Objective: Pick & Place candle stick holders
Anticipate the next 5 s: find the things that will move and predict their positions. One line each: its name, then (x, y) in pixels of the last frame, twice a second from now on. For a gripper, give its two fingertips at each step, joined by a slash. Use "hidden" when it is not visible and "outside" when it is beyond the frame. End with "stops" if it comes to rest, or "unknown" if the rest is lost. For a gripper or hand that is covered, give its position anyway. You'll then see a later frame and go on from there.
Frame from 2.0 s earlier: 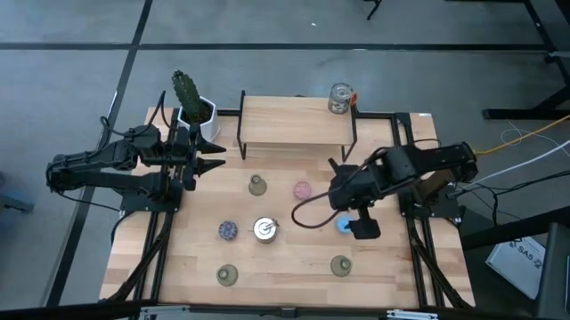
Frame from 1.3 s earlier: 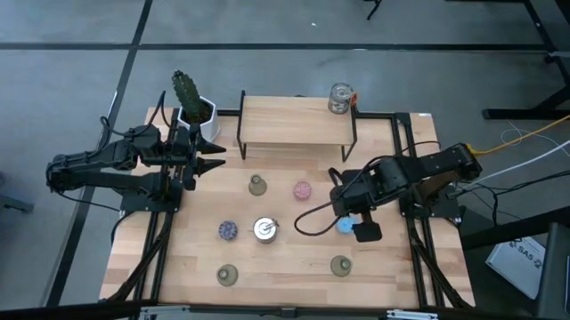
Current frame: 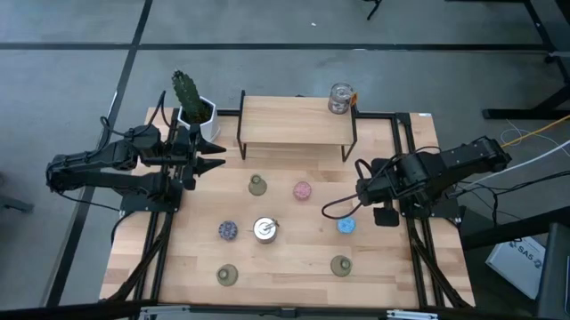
robot's right gripper: (375, 210)/(374, 186) (374, 212)/(374, 189) (371, 215)/(372, 191) (366, 219)/(367, 194) (360, 231)/(354, 205) (361, 237)/(354, 210) (357, 248)/(348, 221) (353, 263)/(342, 237) (353, 276)/(341, 250) stops

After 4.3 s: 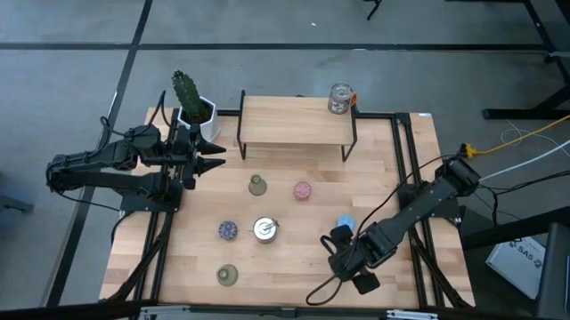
robot's right gripper: (351, 278)/(339, 253) (351, 277)/(339, 252) (350, 276)/(339, 252) (351, 274)/(342, 255) (347, 274)/(340, 258) (345, 271)/(340, 258) (345, 270)/(340, 259) (346, 263)/(342, 252) (338, 238)/(334, 227) (327, 213)/(326, 202) (322, 184)/(323, 174)

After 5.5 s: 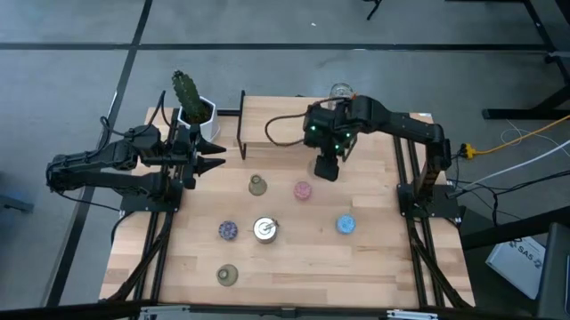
green glass candlestick holder: (318, 164) (318, 151) (318, 139) (318, 123) (316, 100) (310, 97) (304, 98) (301, 100) stops
robot's right gripper: (320, 166)/(323, 156) (321, 142)/(326, 134) (321, 135)/(327, 128) (317, 125)/(324, 120) (321, 94)/(329, 89) (315, 92)/(322, 88) (307, 94)/(314, 91) (303, 98)/(310, 93) stops

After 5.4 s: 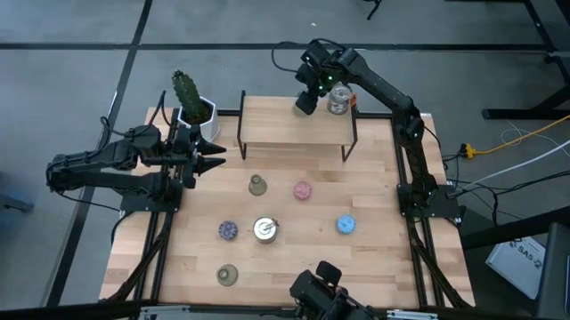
robot's right gripper: (303, 103)/(308, 95) (301, 101)/(307, 94) (300, 99)/(305, 92) (302, 100)/(307, 93) (312, 98)/(318, 89) (317, 109)/(322, 101) (316, 122)/(320, 113) (326, 120)/(330, 109) (346, 124)/(349, 112) (351, 136)/(351, 126) (356, 137)/(356, 133)

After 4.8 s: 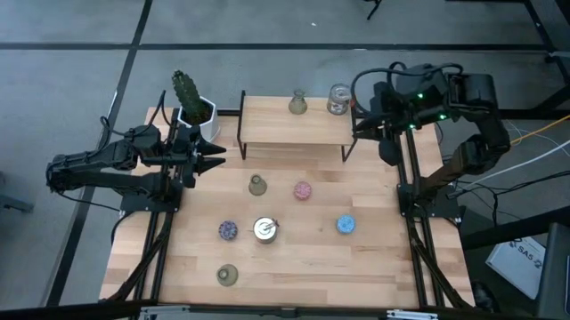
robot's right gripper: (353, 136)/(353, 131) (364, 139)/(364, 136) (376, 139)/(376, 139) (365, 147)/(365, 147) (363, 162)/(363, 162) (358, 178)/(358, 178) (354, 180)/(354, 180) (354, 176)/(354, 176) (355, 189)/(355, 189) (354, 203)/(354, 203) (357, 216)/(357, 215)

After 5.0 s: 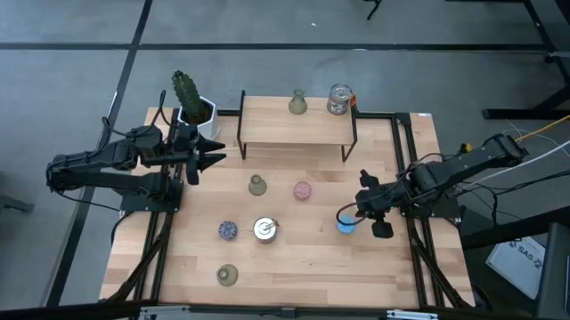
robot's right gripper: (357, 216)/(357, 215) (358, 225)/(357, 221) (358, 233)/(353, 220) (354, 238)/(348, 221) (350, 238)/(346, 219) (347, 234)/(344, 213) (347, 234)/(344, 212) (346, 236)/(344, 214) stops

